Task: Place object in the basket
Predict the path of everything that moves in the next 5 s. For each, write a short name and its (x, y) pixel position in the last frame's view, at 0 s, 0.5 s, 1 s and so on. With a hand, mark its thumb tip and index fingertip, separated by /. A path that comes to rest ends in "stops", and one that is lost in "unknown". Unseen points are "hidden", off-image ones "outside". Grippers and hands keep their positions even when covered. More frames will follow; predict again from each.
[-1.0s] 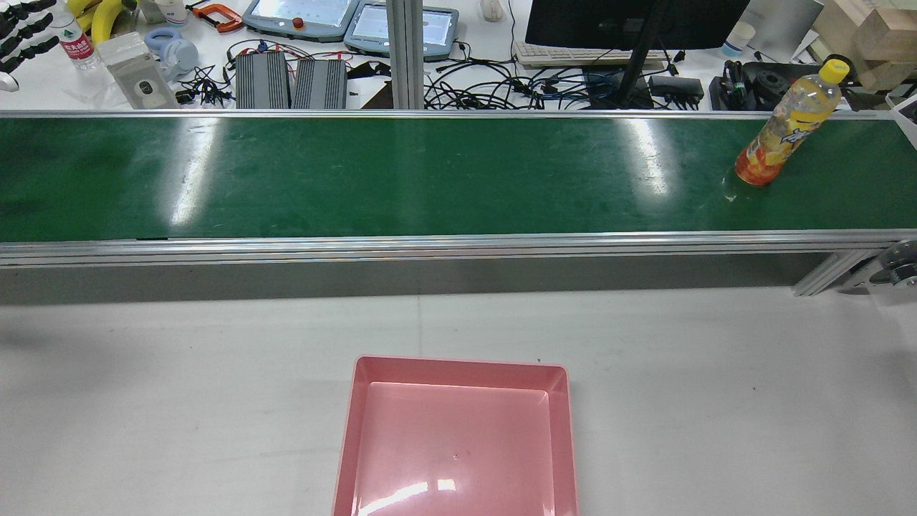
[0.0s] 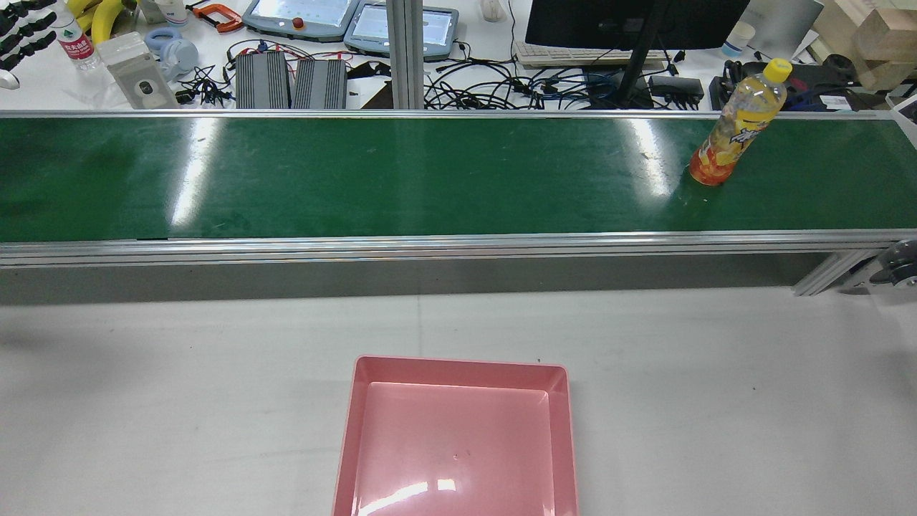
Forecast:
orange drink bottle with yellow cap: (738, 126) (710, 126) (680, 125) (650, 125) (622, 125) (595, 124) (567, 124) (537, 123) (506, 123) (475, 123) (445, 123)
five-fingered robot hand: (19, 86)/(59, 39) (19, 85)/(59, 37) (19, 85)/(59, 36) (20, 83)/(60, 36) (19, 83)/(60, 36) (25, 88)/(67, 41) (31, 93)/(73, 47) (34, 96)/(79, 50) (34, 95)/(79, 49) (38, 94)/(87, 47) (73, 101)/(123, 55)

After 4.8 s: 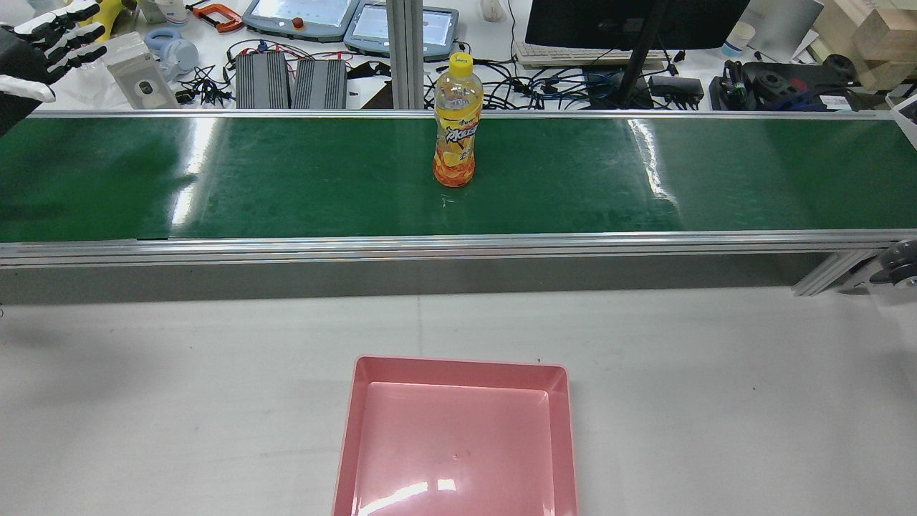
orange drink bottle with yellow cap: (457, 123) (426, 123) (395, 123) (362, 123) (336, 125) (333, 132) (353, 135) (431, 215) (481, 300) (487, 354) (475, 385)
five-fingered robot hand: (54, 99)/(106, 50) (103, 105)/(150, 63) (228, 131)/(265, 88) (278, 145)/(312, 97) (325, 154)/(353, 108) (360, 147)/(367, 133) (381, 150)/(370, 173) (458, 238)/(444, 256) (507, 335)/(499, 324) (510, 393)/(522, 362) (481, 422)/(528, 346)

